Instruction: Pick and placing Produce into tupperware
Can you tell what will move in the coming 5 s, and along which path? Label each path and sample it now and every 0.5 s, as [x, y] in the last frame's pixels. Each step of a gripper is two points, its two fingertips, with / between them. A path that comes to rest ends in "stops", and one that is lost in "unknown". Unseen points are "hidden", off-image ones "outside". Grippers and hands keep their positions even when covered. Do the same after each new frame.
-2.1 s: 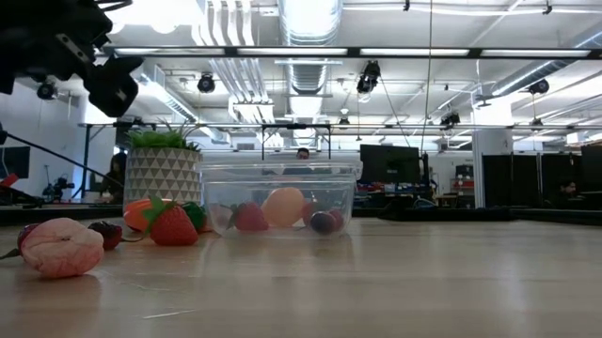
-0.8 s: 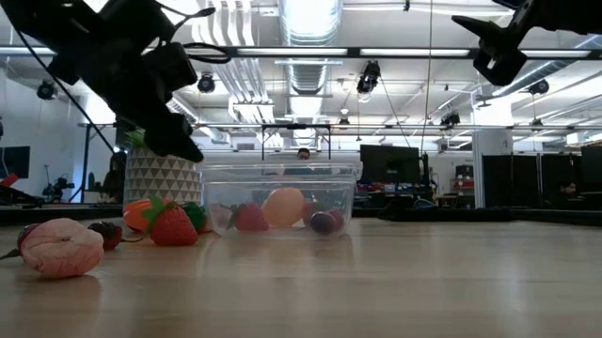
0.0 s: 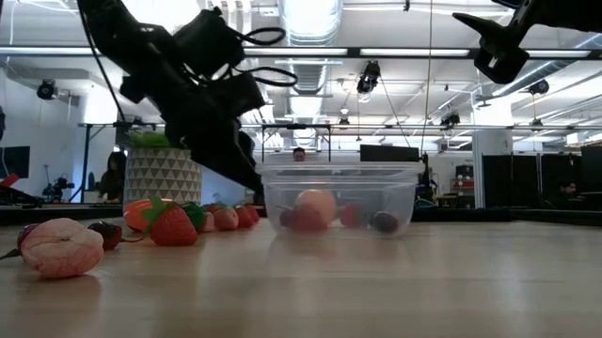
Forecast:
robot's left gripper: [272, 184]/[265, 181] [226, 136]/[223, 117] [238, 36]/[234, 2] [263, 80]/[267, 55] [260, 130]/[268, 124] [254, 129]/[258, 126] [248, 129]/[254, 127] [243, 168]/[253, 167] [249, 198]/[260, 197] [247, 212]/[255, 213] [250, 211]/[256, 212]
robot's right gripper: outside/[451, 16] outside/[452, 17] outside outside/[481, 43] [510, 16]/[474, 69] stops

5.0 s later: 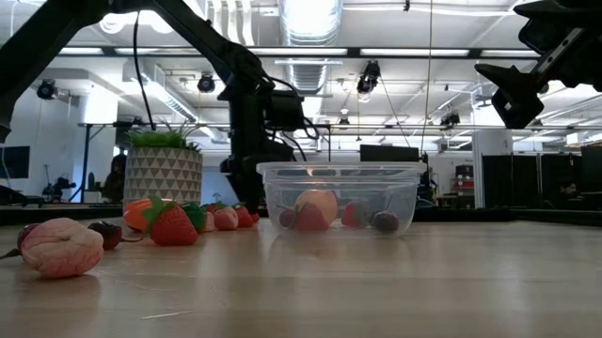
red strawberry: [248, 214] [242, 214] [235, 213] [229, 202] hidden hidden hidden hidden hidden hidden [262, 215]
robot's left gripper: [250, 211]/[256, 212] [247, 215]/[251, 216] [239, 222]/[243, 224] [239, 208]/[242, 208] [287, 152]/[289, 151] [292, 167]/[289, 170] [295, 183]/[282, 190] [296, 198]/[283, 205] [293, 206]/[282, 213] [275, 219]/[265, 224] [264, 213]/[256, 218]

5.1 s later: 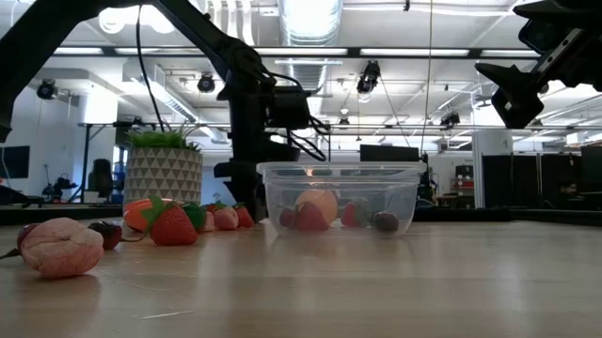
red strawberry: [262, 215] [262, 215] [259, 209] [273, 153] [306, 119] [344, 177] [358, 218] stops
red strawberry: [241, 217] [241, 217] [241, 217] [241, 217] [241, 217] [241, 217] [241, 217] [241, 217] [241, 217] [241, 217] [256, 183]
robot's left gripper: [262, 214]/[255, 219] [265, 214]/[259, 219] [261, 216]/[257, 219] [271, 171]/[268, 170] [317, 83]/[312, 76] [325, 116]/[323, 105] [245, 158]/[237, 158] [256, 191]/[250, 196] [247, 208]/[241, 212] [244, 217]/[239, 221] [247, 217]/[244, 219]

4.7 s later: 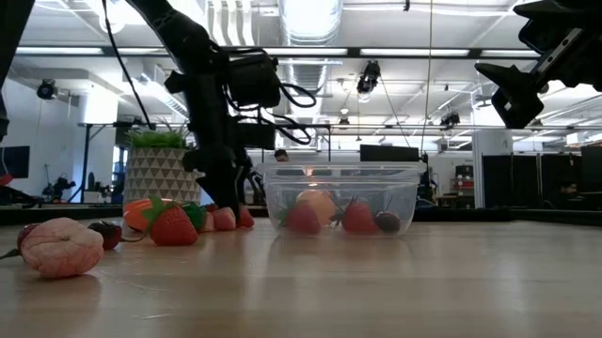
red strawberry: [242, 217] [266, 160] [290, 103] [328, 216] stops
red strawberry: [214, 213] [214, 213] [214, 213] [214, 213] [214, 213] [214, 213] [214, 213] [214, 213] [214, 213] [214, 213] [227, 199]
robot's left gripper: [247, 217]/[243, 220] [244, 213]/[241, 215] [276, 97]/[273, 91] [314, 112]/[313, 101] [212, 155]/[224, 153] [207, 191]/[225, 189] [219, 189]/[229, 189] [221, 187]/[201, 194] [230, 202]/[208, 207] [225, 222]/[203, 228] [222, 220]/[212, 223]

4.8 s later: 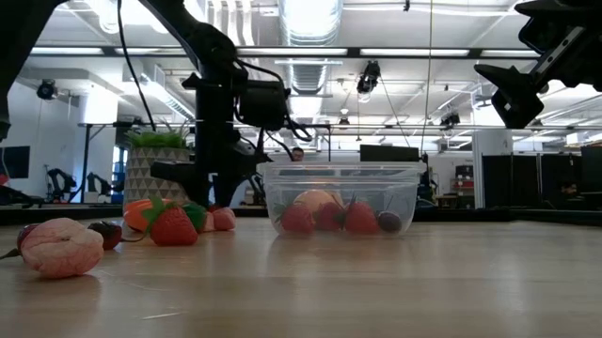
red strawberry: [214, 213] [247, 178] [280, 142] [301, 167] [308, 207] stops
pinkish red fruit: [223, 219] [223, 219] [223, 219] [223, 219] [223, 219] [223, 219] [223, 219] [230, 217] [264, 209] [298, 201] [331, 195]
robot's left gripper: [224, 220]/[209, 225] [229, 206]/[221, 209] [278, 128]/[271, 129] [313, 137]/[306, 140] [221, 170]/[191, 170] [237, 197]/[221, 202] [240, 207]/[232, 207] [232, 223]/[226, 225] [234, 227]/[230, 228] [258, 143]/[258, 141] [314, 114]/[317, 109]

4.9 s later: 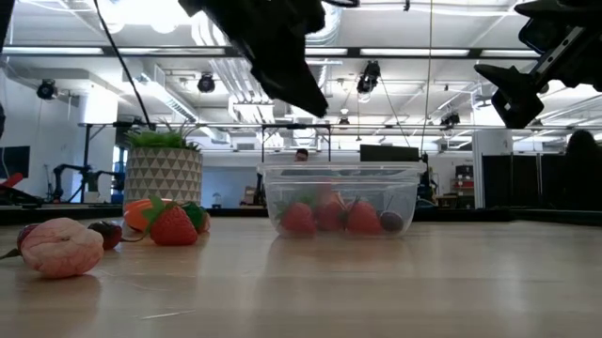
pinkish red fruit: [325, 194] [353, 197] [381, 199] [398, 200] stops
red strawberry: hidden hidden hidden hidden hidden [220, 215] [231, 216] [241, 217] [246, 217] stops
robot's left gripper: [322, 102]/[324, 95] [213, 146]/[194, 149] [206, 199]/[186, 207] [206, 213]/[186, 222] [210, 215]/[199, 220] [225, 208]/[212, 216] [234, 212]/[223, 219] [243, 208]/[234, 217] [237, 203]/[227, 210] [246, 193]/[244, 194] [251, 218]/[255, 221]

